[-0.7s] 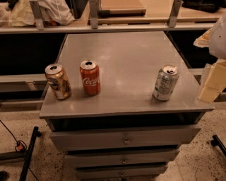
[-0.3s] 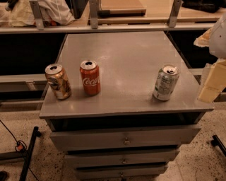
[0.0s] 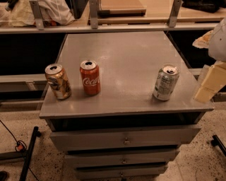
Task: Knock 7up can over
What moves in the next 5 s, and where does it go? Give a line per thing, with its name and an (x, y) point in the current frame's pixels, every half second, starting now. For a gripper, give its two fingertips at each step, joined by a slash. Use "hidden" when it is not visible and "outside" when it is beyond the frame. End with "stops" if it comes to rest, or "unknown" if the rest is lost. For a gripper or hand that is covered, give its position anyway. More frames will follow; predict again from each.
silver and green 7up can: (166, 83) (166, 83) (166, 83) (166, 83) (166, 83) (166, 83) (166, 83) (166, 83) (165, 81) (163, 76) (154, 71)
robot gripper: (193, 102)/(193, 44) (186, 101)/(190, 49) (183, 100)/(189, 50) (183, 98)/(188, 50) (180, 96)/(184, 54) (175, 95)/(178, 60) (168, 94)/(172, 67) (162, 92)/(167, 73) (159, 89)/(163, 74) (157, 82)/(161, 69) (149, 79)/(151, 64)

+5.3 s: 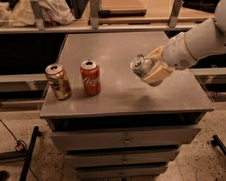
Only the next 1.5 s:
silver and green 7up can: (147, 70) (149, 80) (155, 82) (159, 81)
robot gripper: (142, 80)/(142, 63) (146, 90)/(143, 72) (153, 92)/(150, 73) (157, 92)/(153, 73)

